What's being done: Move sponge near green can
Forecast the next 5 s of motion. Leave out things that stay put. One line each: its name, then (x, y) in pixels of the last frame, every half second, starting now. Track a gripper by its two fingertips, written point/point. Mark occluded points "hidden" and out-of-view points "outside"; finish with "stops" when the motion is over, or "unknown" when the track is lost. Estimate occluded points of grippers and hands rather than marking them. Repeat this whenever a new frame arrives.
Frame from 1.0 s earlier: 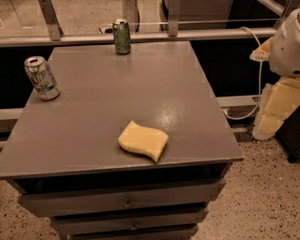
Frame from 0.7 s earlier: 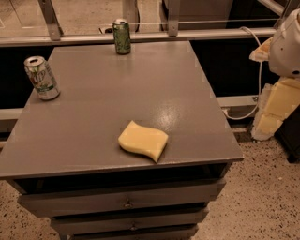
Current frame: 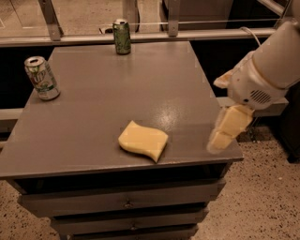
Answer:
yellow sponge: (143, 141) (143, 141) (143, 141) (140, 138) (140, 129) (147, 119) (157, 105) (163, 83) (166, 63) (156, 58) (145, 53)
robot gripper: (212, 150)/(215, 83) (184, 155)/(192, 95) (162, 158)/(175, 102) (146, 156)/(159, 112) (149, 143)/(155, 116) (157, 130)/(161, 109) (168, 115)/(171, 95) (171, 93)/(175, 76) (174, 73)/(178, 58) (163, 67)/(167, 53) (152, 61)/(155, 49)

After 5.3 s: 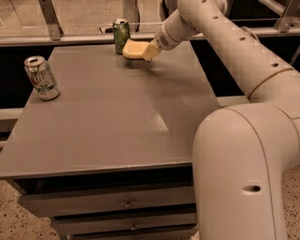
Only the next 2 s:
yellow sponge: (138, 50) (135, 50) (135, 52) (135, 55) (135, 58)
robot gripper: (145, 58)/(148, 46) (142, 58)/(145, 46) (140, 60)/(146, 46) (137, 63)/(148, 44) (135, 66)/(151, 43)

